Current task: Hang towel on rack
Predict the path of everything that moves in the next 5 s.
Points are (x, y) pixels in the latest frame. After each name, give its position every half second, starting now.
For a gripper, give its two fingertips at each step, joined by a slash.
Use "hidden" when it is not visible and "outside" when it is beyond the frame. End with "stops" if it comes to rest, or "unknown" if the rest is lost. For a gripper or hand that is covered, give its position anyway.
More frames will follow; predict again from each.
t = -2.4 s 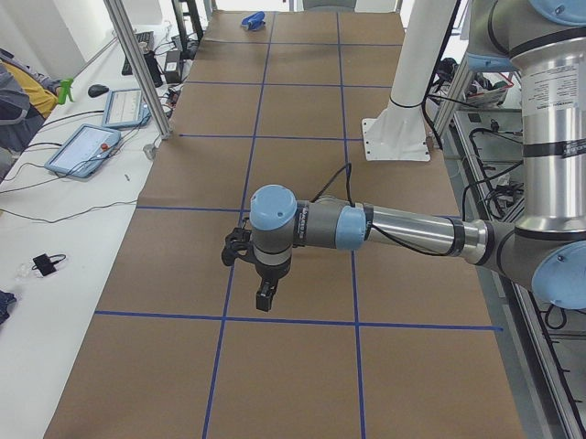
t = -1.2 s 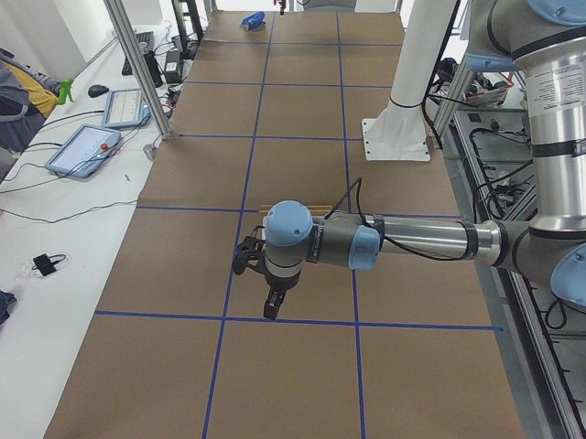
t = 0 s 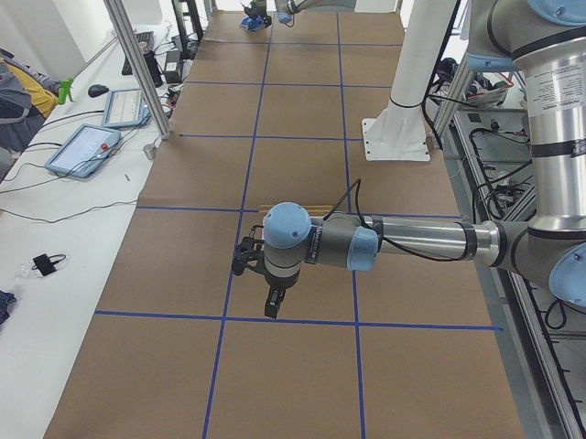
blue towel: (254, 20) (254, 21) (251, 22) (249, 24) (258, 38) (264, 50) (265, 60) (266, 69) (253, 59) stops
robot's left gripper: (273, 311)/(284, 280) (273, 312)/(284, 280) (272, 315)/(283, 283) (267, 310)/(277, 278) (242, 266)/(248, 235) (230, 198)/(227, 171) (253, 145)/(238, 125) (265, 108)/(243, 97) (274, 96)/(250, 89) (277, 90)/(254, 85) (274, 90)/(258, 87)
robot's right gripper: (269, 29)/(259, 21) (264, 27)/(256, 20) (258, 24)/(258, 24) (250, 16)/(249, 16) (253, 22)/(253, 22) (270, 42)/(270, 41) (274, 51)/(274, 51) (267, 54)/(267, 54) (259, 52)/(259, 52) (254, 50)/(255, 50) (254, 47)/(254, 47)

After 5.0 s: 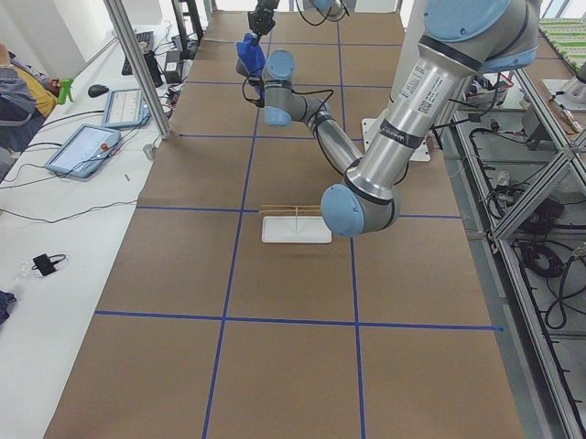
blue towel: (250, 56) (253, 75) (256, 95) (252, 121) (237, 165) (232, 158) (253, 157) (273, 166) (293, 176) (300, 187) (300, 199)
robot's left gripper: (273, 90)/(259, 87) (267, 87)/(266, 87) (264, 87)/(263, 87) (252, 105)/(252, 104) (235, 146)/(235, 145) (220, 133)/(221, 133) (237, 141)/(237, 141) (265, 154)/(265, 153) (286, 150)/(286, 149) (295, 176)/(295, 175) (296, 206)/(296, 205)

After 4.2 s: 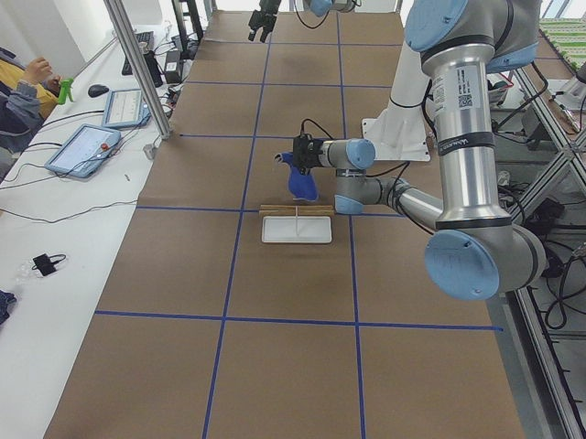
blue towel: (300, 179) (300, 191) (300, 203) (300, 209) (300, 211) (300, 215) (300, 219) stops
robot's left gripper: (289, 156)/(289, 155) (296, 188)/(296, 187) (297, 212)/(297, 211) (299, 223)/(299, 222) (297, 223)/(297, 222) (295, 226)/(295, 221) (297, 238)/(298, 210) (296, 247)/(297, 219) (282, 248)/(282, 219) (238, 253)/(242, 223) (204, 269)/(215, 242)
robot's right gripper: (251, 42)/(262, 44) (251, 42)/(262, 43) (251, 41)/(262, 43) (252, 41)/(262, 43) (252, 41)/(262, 43) (252, 42)/(263, 44) (252, 42)/(263, 44) (252, 42)/(263, 43) (252, 39)/(263, 41) (255, 31)/(263, 31) (260, 26)/(264, 20)

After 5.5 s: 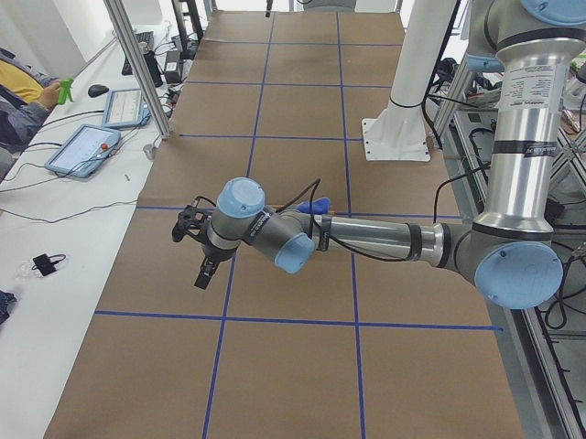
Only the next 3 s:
robot's left gripper: (201, 283)/(215, 255) (224, 298)/(236, 268) (247, 303)/(254, 271) (256, 307)/(263, 275) (257, 304)/(264, 272) (255, 302)/(263, 271) (251, 297)/(260, 265)
robot's right gripper: (269, 19)/(269, 11) (287, 18)/(283, 10) stops

